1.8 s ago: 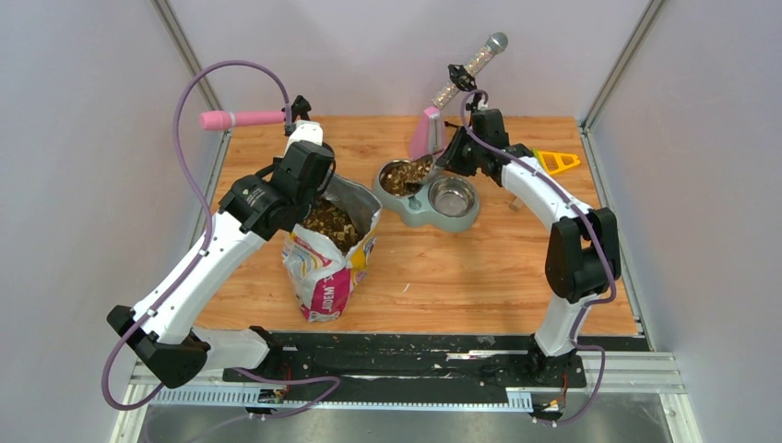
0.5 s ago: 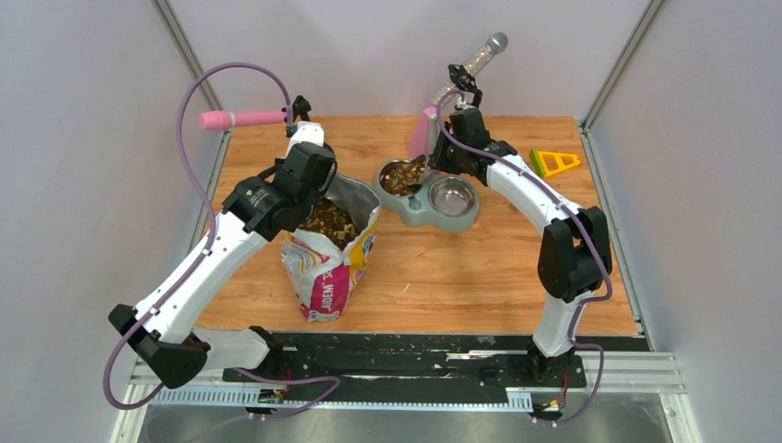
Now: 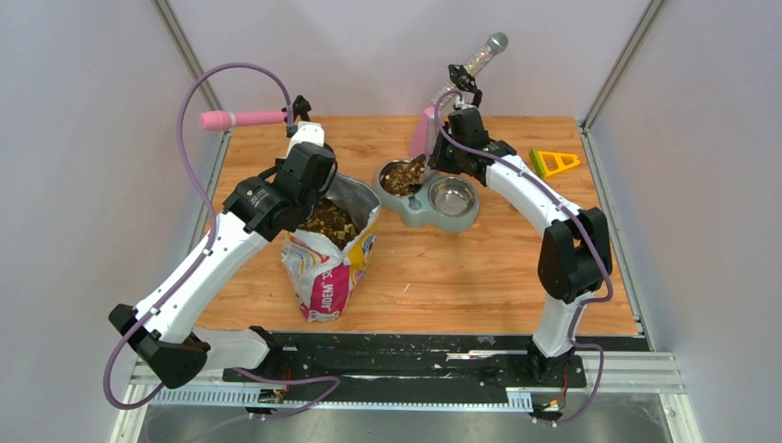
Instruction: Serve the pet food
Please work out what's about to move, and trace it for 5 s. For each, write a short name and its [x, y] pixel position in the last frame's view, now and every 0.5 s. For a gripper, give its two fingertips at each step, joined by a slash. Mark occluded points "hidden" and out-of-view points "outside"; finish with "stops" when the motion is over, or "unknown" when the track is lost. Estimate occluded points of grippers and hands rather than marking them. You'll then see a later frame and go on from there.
robot's right gripper: [434, 163]/[440, 164] [435, 162]/[442, 163] [435, 161]/[441, 163] [430, 159]/[437, 160] [429, 161]/[436, 163] [433, 161]/[440, 162] [433, 157]/[439, 158] [429, 152]/[436, 153] [433, 153]/[440, 153] [427, 156]/[435, 156] [431, 148]/[438, 148]

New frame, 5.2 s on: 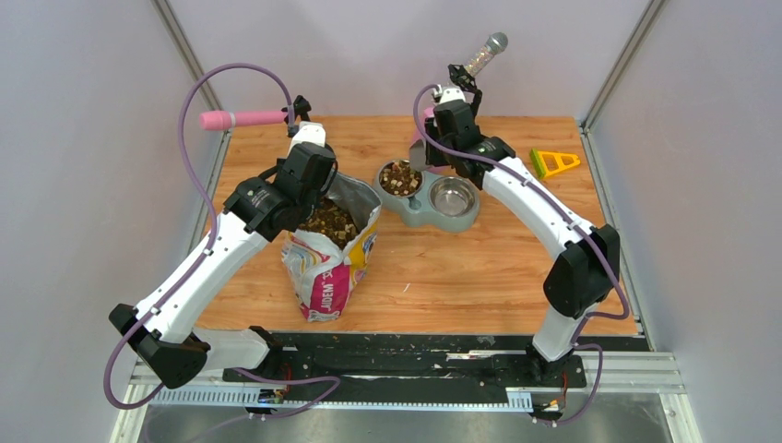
metal scoop: [420, 155] [423, 160] [426, 152] [402, 161] [361, 195] [356, 211] [349, 215] [345, 223] [348, 221] [353, 211] [366, 213]
robot's right gripper: [431, 152]/[438, 151] [434, 157]/[442, 156] [442, 154]/[449, 154] [442, 143]/[448, 145] [392, 189]/[398, 188] [372, 198]/[380, 196] [362, 216]/[369, 215] [357, 223]/[363, 224] [371, 210]/[376, 212] [391, 203]/[395, 206] [408, 211]/[410, 215]

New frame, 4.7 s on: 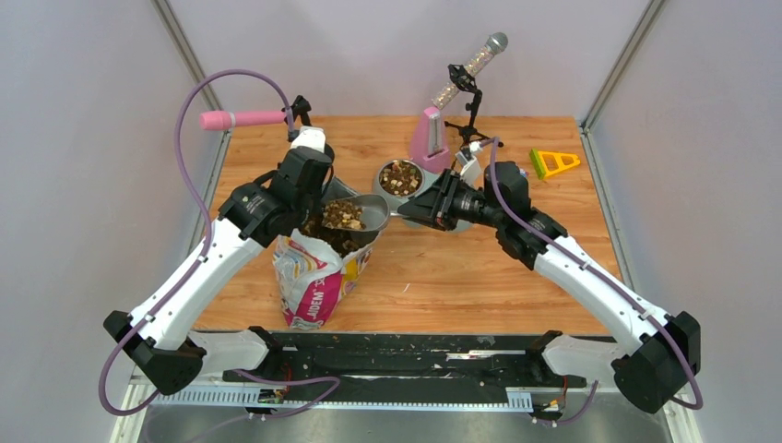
metal scoop: [360, 213] [370, 213] [374, 204] [385, 193] [410, 166] [423, 168] [428, 177] [428, 174] [423, 172] stops
robot's right gripper: [400, 208]/[403, 212] [412, 213]/[413, 217] [417, 206]/[418, 210] [427, 198]/[427, 202] [452, 171]/[452, 176] [457, 171]/[459, 176] [455, 177]/[458, 182] [453, 170]/[458, 173] [438, 169]/[444, 171] [434, 166]/[440, 168] [433, 164]/[439, 165]

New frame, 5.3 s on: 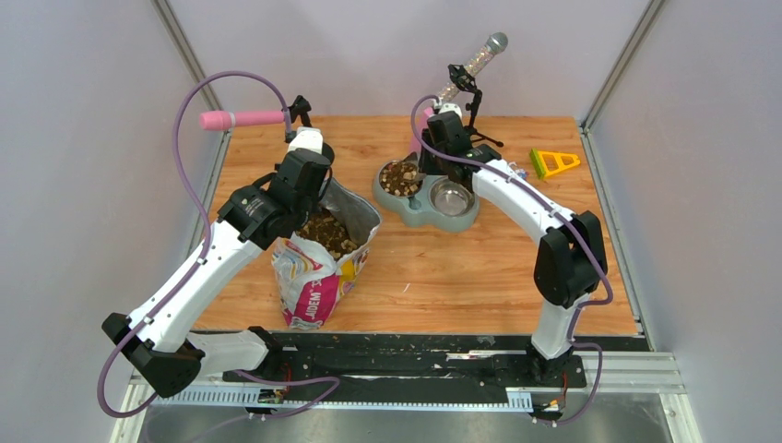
metal scoop: [415, 166] [416, 166] [419, 164] [419, 162] [415, 167] [420, 158] [420, 147] [394, 158] [369, 184] [354, 203] [342, 225]
robot's right gripper: [424, 163]/[431, 163] [425, 164]/[432, 164] [428, 164]/[435, 163] [423, 158]/[430, 157] [422, 163]/[430, 162] [425, 161]/[432, 161] [447, 147]/[454, 148] [430, 161]/[436, 161] [405, 176]/[410, 176] [380, 191]/[388, 190] [357, 222]/[365, 219]

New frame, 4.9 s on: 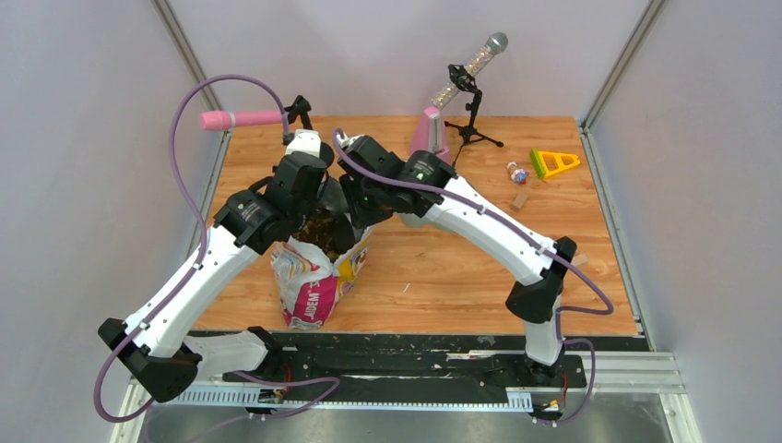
metal scoop: [342, 225] [339, 224] [336, 225] [339, 229] [342, 233] [347, 232] [356, 228] [363, 219] [365, 214] [367, 214] [385, 204]
robot's right gripper: [358, 219]/[366, 216] [350, 227]/[357, 224] [349, 228]/[355, 226] [349, 232]/[354, 231] [359, 229]/[363, 230] [378, 220]/[381, 222] [395, 220]/[398, 222] [403, 215]/[405, 217] [405, 212]/[407, 215] [406, 213]/[408, 215] [412, 211]/[413, 214]

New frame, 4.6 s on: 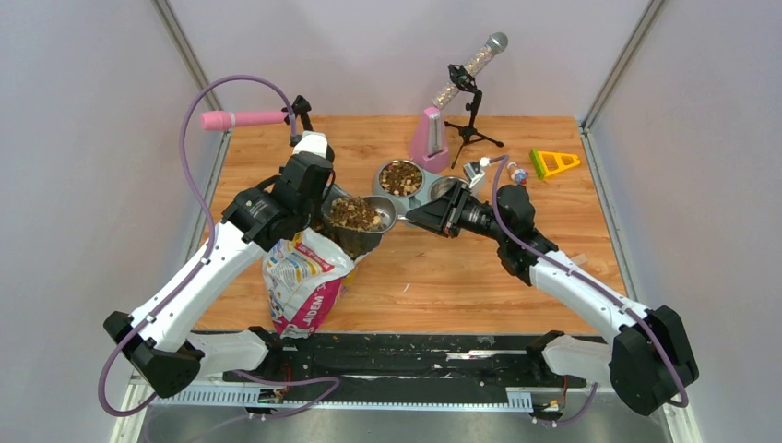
metal scoop: [368, 214] [391, 200] [422, 191] [462, 192] [478, 207] [483, 207] [484, 204] [483, 202] [481, 201] [477, 199] [473, 198]
robot's right gripper: [407, 213]/[409, 216] [418, 208]/[420, 211] [466, 192]/[466, 195] [499, 198]/[500, 203] [503, 214]/[505, 219] [507, 212]/[510, 217] [508, 208]/[511, 213] [506, 204]/[510, 208] [506, 200]/[510, 205] [496, 197]/[501, 201] [489, 195]/[494, 199]

